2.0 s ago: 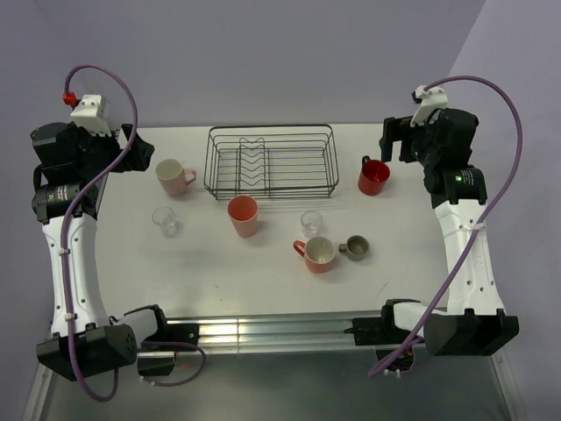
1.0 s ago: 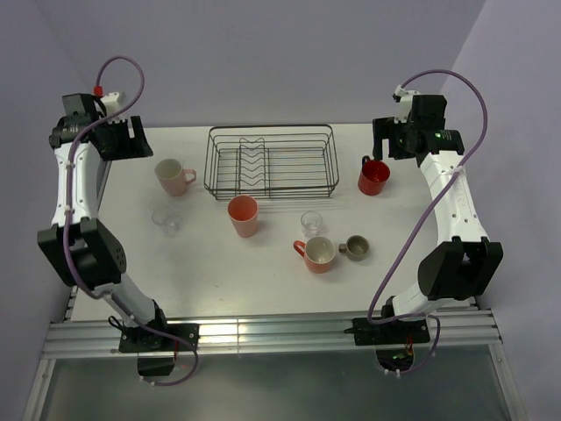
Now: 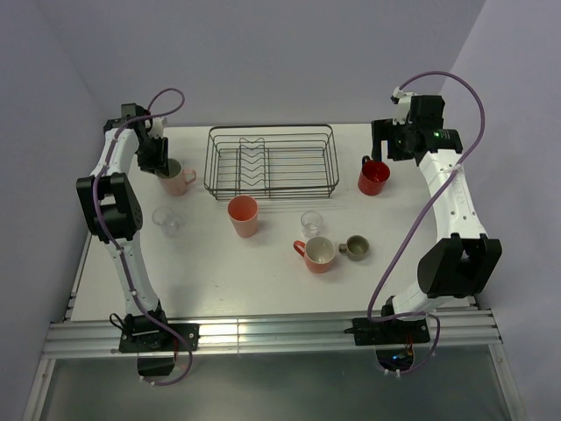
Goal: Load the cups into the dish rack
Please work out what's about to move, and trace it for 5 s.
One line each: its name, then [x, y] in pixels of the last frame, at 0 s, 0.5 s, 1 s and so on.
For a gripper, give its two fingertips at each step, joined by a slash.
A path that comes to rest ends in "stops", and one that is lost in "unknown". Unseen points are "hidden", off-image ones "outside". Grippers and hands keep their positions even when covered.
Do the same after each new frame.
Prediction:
pale pink mug: [174, 177] [177, 175] [155, 124] [193, 134] [218, 153] [230, 162] [236, 166] [241, 163] [251, 146] [284, 122] [305, 124]
robot's left gripper: [160, 175]/[169, 174] [163, 174]/[166, 174] [138, 123]/[141, 123] [172, 122]/[175, 124] [199, 141]/[202, 144] [218, 157]/[220, 160] [218, 157]/[221, 160] [218, 160]/[221, 162] [196, 146]/[226, 166] [174, 128]/[211, 150] [170, 140]/[206, 160]
robot's right gripper: [373, 155]/[402, 152] [372, 151]/[401, 148] [371, 120]/[402, 109] [303, 132]/[325, 110] [264, 147]/[277, 133] [245, 185]/[249, 168] [246, 192]/[247, 178] [245, 185]/[245, 184] [254, 172]/[255, 171] [295, 134]/[298, 133] [321, 142]/[325, 140]

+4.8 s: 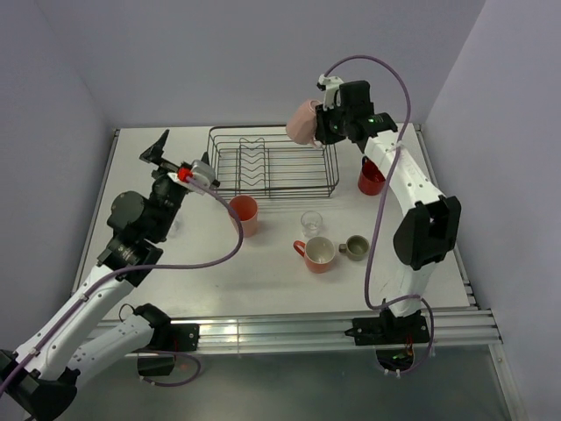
pale pink mug: [304, 123] [308, 128] [310, 132] [313, 138] [314, 142] stops
robot's left gripper: [169, 130]/[206, 151] [167, 151]/[202, 168] [170, 159]/[204, 176] [174, 164]/[206, 181] [174, 165]/[206, 183] [174, 165]/[206, 183] [176, 166]/[208, 183] [176, 166]/[208, 183] [177, 166]/[208, 184] [179, 166]/[210, 184] [188, 169]/[219, 188]
robot's right gripper: [316, 136]/[320, 134] [323, 140]/[327, 139] [319, 143]/[323, 142] [321, 149]/[325, 149] [321, 158]/[325, 157] [321, 157]/[325, 157] [320, 155]/[325, 154] [318, 153]/[327, 150] [319, 149]/[329, 146] [320, 143]/[336, 138] [357, 134]/[385, 130]

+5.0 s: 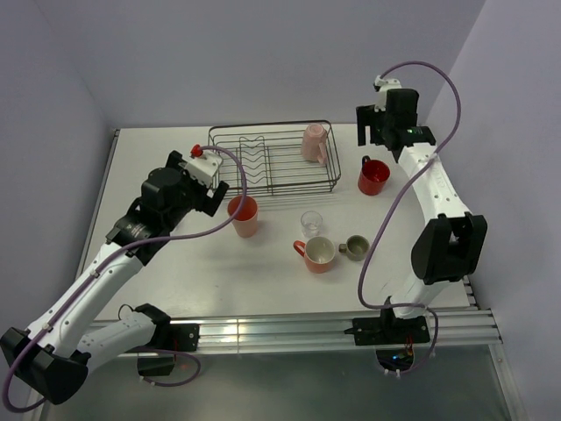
red mug with black handle: [373, 176] [373, 176] [373, 176] [372, 175] [374, 158] [367, 129] [328, 135] [293, 166] [286, 176] [283, 181] [281, 176]
robot's left gripper: [190, 169]/[220, 188] [211, 182]/[235, 205] [216, 191]/[238, 211] [213, 191]/[235, 208] [211, 185]/[234, 200] [217, 164]/[235, 177] [245, 174]/[250, 180] [262, 191]/[264, 194] [269, 196]/[273, 198] [271, 200]/[273, 200] [266, 190]/[267, 191]
robot's right gripper: [360, 136]/[388, 132] [377, 172]/[400, 169] [379, 172]/[395, 171] [383, 175]/[383, 175] [386, 170]/[388, 170] [381, 123]/[383, 122] [341, 122]/[342, 120] [303, 160]/[304, 158] [292, 172]/[293, 171] [290, 176]/[291, 175] [289, 177]/[301, 168]

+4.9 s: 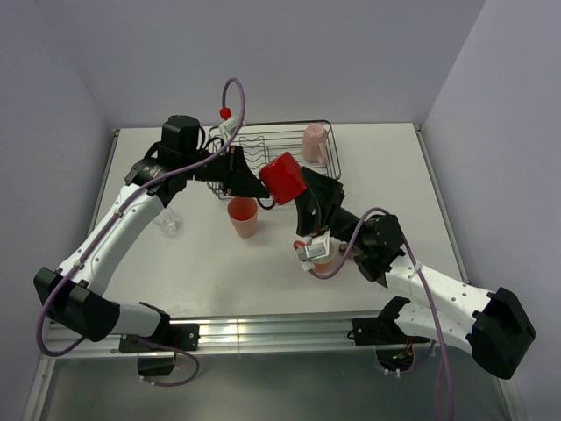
red mug with black handle: [282, 179] [276, 154] [272, 132] [279, 124] [283, 121] [285, 128] [287, 134] [288, 142] stops
robot's left gripper: [267, 192]/[269, 193] [264, 179]/[266, 180] [255, 136]/[258, 137] [268, 133]/[272, 135] [273, 132]/[277, 134] [276, 142]/[280, 144] [278, 148]/[281, 150] stops
robot's right gripper: [288, 178]/[300, 169] [297, 175]/[315, 163] [320, 164]/[343, 146] [364, 133]/[401, 116] [365, 140]/[401, 123] [365, 142]/[401, 125] [365, 142]/[400, 126] [365, 143]/[401, 126] [364, 143]/[399, 126] [363, 144]/[398, 127] [361, 146]/[395, 129]

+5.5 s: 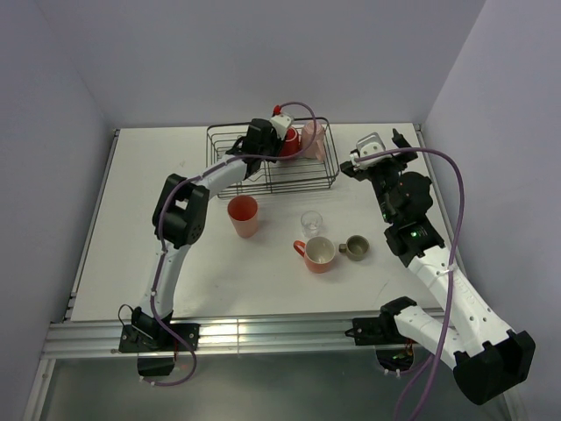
orange mug with white interior: [317, 254] [317, 254] [317, 254] [317, 254] [317, 254] [317, 254] [318, 251] [321, 225] [323, 171] [315, 161] [305, 175]
robot's left gripper: [272, 146]/[279, 150] [268, 141]/[277, 147] [258, 119]/[277, 130] [233, 117]/[257, 132] [220, 153]/[242, 168] [218, 161]/[240, 176] [217, 165]/[239, 180] [224, 168]/[243, 183] [241, 162]/[252, 174] [270, 186]/[274, 195] [281, 198]/[284, 205]
robot's right gripper: [359, 147]/[393, 129] [359, 147]/[393, 129] [357, 148]/[390, 129] [335, 183]/[358, 157] [322, 234]/[341, 214] [319, 247]/[334, 231] [325, 245]/[326, 244] [322, 219]/[323, 218] [342, 152]/[344, 151] [329, 157]/[331, 156] [317, 175]/[318, 174]

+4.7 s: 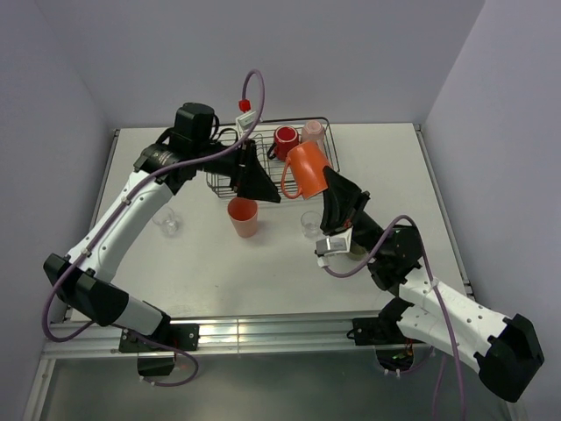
orange mug with white interior: [308, 170] [302, 179] [302, 182] [298, 164] [290, 148] [280, 138] [283, 143] [286, 148] [289, 153] [286, 160] [286, 160]
robot's left gripper: [277, 191]/[281, 198] [284, 199]/[286, 204] [291, 202]/[292, 204] [291, 202]/[292, 203] [281, 160]/[283, 161] [270, 156]/[274, 157] [275, 158]/[278, 160] [281, 163]/[284, 165] [281, 169]/[284, 170] [279, 173]/[282, 175] [277, 171]/[280, 173]
robot's right gripper: [321, 168]/[323, 167] [314, 179]/[316, 178] [313, 183]/[315, 182] [309, 186]/[327, 181] [325, 180]/[349, 172] [349, 177]/[370, 162] [356, 181]/[380, 164] stops

